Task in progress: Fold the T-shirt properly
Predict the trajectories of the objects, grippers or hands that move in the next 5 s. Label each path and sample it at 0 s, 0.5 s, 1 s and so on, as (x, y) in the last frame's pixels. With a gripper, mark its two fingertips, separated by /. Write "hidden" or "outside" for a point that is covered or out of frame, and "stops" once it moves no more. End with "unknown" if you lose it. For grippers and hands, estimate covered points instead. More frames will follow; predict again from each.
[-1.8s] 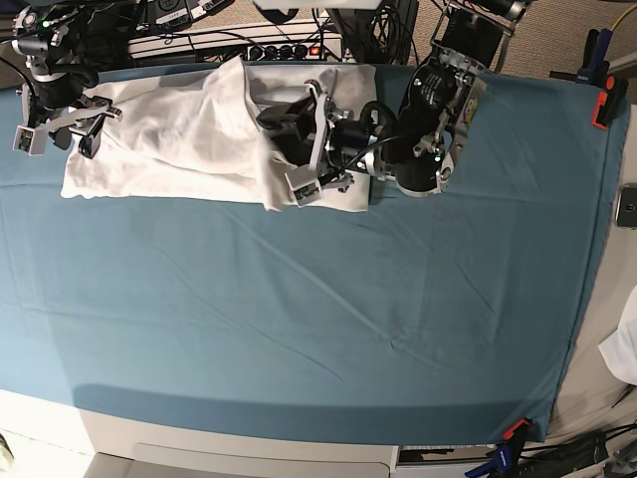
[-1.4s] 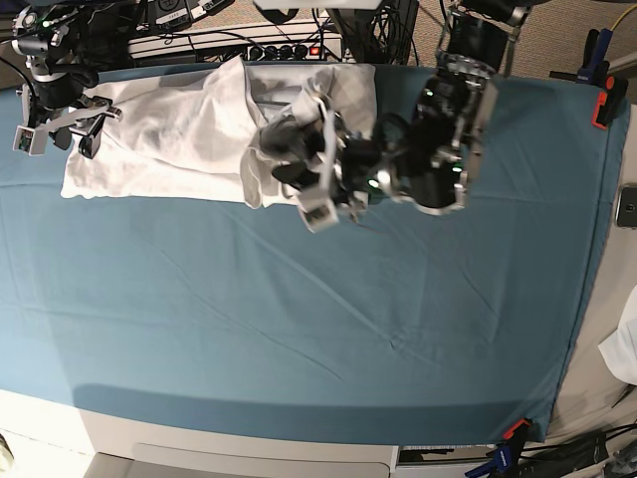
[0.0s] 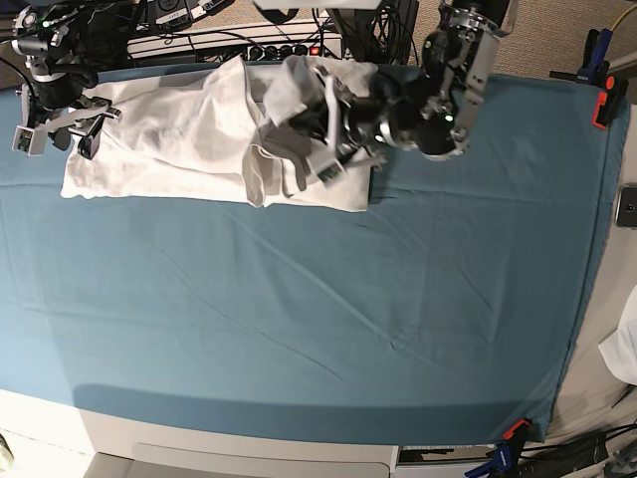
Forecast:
robot's left gripper: (295, 128)/(295, 127) (238, 60)/(238, 59) (291, 149)/(291, 148) (326, 129)/(325, 129) (230, 63)/(230, 63) (336, 179)/(335, 179) (224, 155)/(224, 155) (199, 122)/(199, 122) (204, 113)/(203, 108) (208, 115)/(202, 92) (208, 115)/(203, 92)
robot's right gripper: (100, 145)/(76, 139) (100, 145)/(76, 139) (99, 146)/(76, 139) (99, 146)/(76, 139) (99, 147)/(75, 140) (98, 147)/(75, 141) (98, 148)/(75, 141) (50, 155)/(26, 149) (36, 142)/(21, 133) (103, 134)/(93, 126) (114, 158)/(107, 153)

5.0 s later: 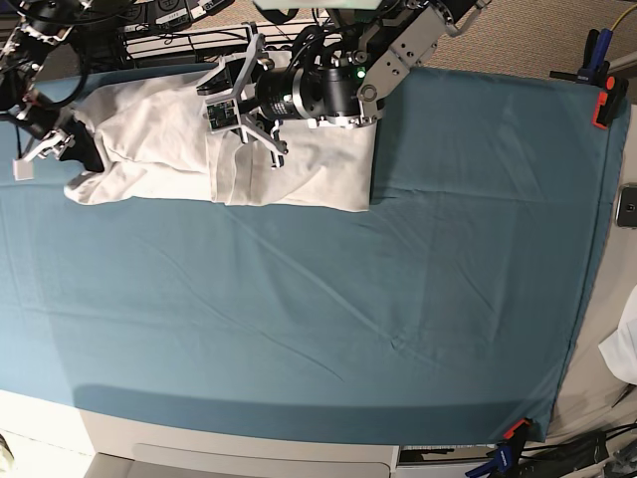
white T-shirt: (226, 134) (252, 134) (277, 133) (294, 133) (290, 133) (286, 132) (286, 132) (286, 132) (286, 132) (288, 133) (291, 134)
robot's left gripper: (208, 115)/(203, 92) (246, 152)/(237, 131) (366, 167)/(353, 150) (397, 171)/(383, 155) (426, 194)/(410, 179) (385, 158)/(376, 142) (243, 130)/(243, 128) (222, 125)/(221, 124) (335, 169)/(334, 168) (292, 154)/(291, 152) (276, 120)/(275, 118)
robot's right gripper: (114, 158)/(107, 153) (146, 159)/(144, 159) (259, 136)/(256, 138) (318, 138)/(314, 141) (336, 138)/(317, 152) (218, 165)/(195, 172) (130, 152)/(129, 152) (156, 146)/(155, 146) (169, 149)/(168, 149) (171, 177)/(170, 177) (238, 178)/(238, 178)

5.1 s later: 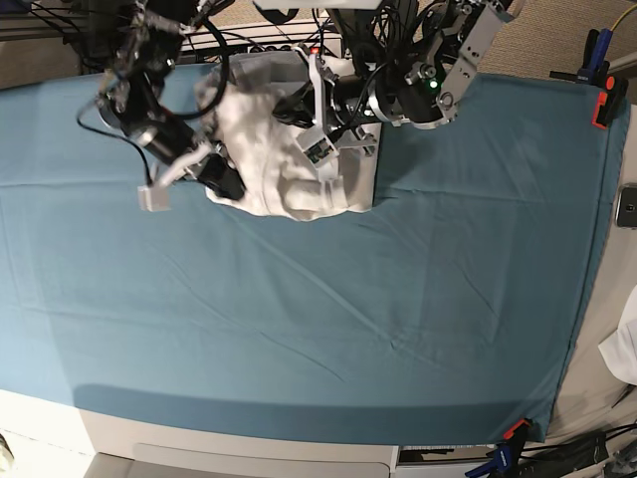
white T-shirt: (292, 134) (289, 133) (287, 132) (287, 132) (288, 132) (295, 131) (293, 131) (293, 132) (293, 132) (299, 138) (313, 149)
robot's left gripper: (282, 120)/(281, 119) (348, 119)/(347, 118) (361, 130)/(360, 129) (375, 141)/(366, 132) (392, 150)/(375, 135) (450, 128)/(431, 116) (409, 108)/(387, 97) (391, 99)/(371, 87) (382, 91)/(364, 80) (387, 142)/(384, 140) (387, 226)/(384, 224)
robot's right gripper: (251, 183)/(250, 183) (241, 177)/(241, 177) (228, 186)/(219, 189) (189, 196)/(176, 193) (233, 195)/(224, 194) (231, 194)/(229, 194) (231, 194)/(229, 194) (231, 194)/(229, 194) (231, 194)/(229, 194) (232, 176)/(230, 176) (247, 120)/(245, 121)

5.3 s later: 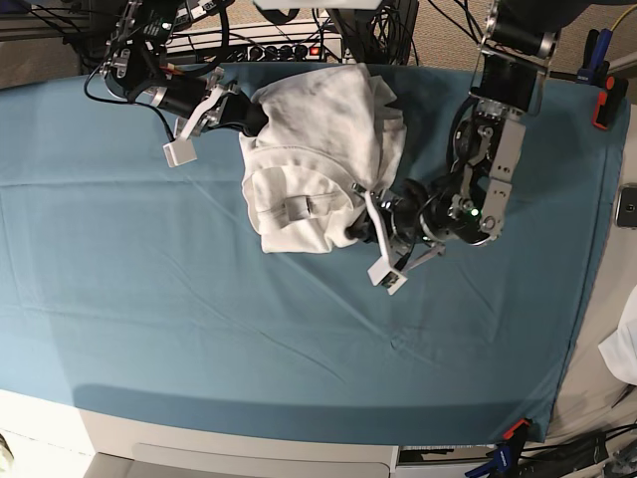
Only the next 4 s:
white T-shirt: (320, 156) (327, 164) (333, 171) stops
robot's left gripper: (357, 236)/(354, 234) (374, 255)/(371, 254) (438, 301)/(419, 291) (401, 250)/(401, 250) (321, 202)/(321, 202) (339, 207)/(338, 207) (477, 302)/(476, 302) (556, 199)/(556, 199) (492, 60)/(491, 60)
robot's right gripper: (275, 120)/(273, 121) (280, 118)/(278, 118) (280, 124)/(272, 128) (288, 130)/(279, 138) (319, 121)/(319, 122) (328, 111)/(328, 111) (322, 90)/(321, 91) (183, 80)/(182, 81) (161, 46)/(160, 46)

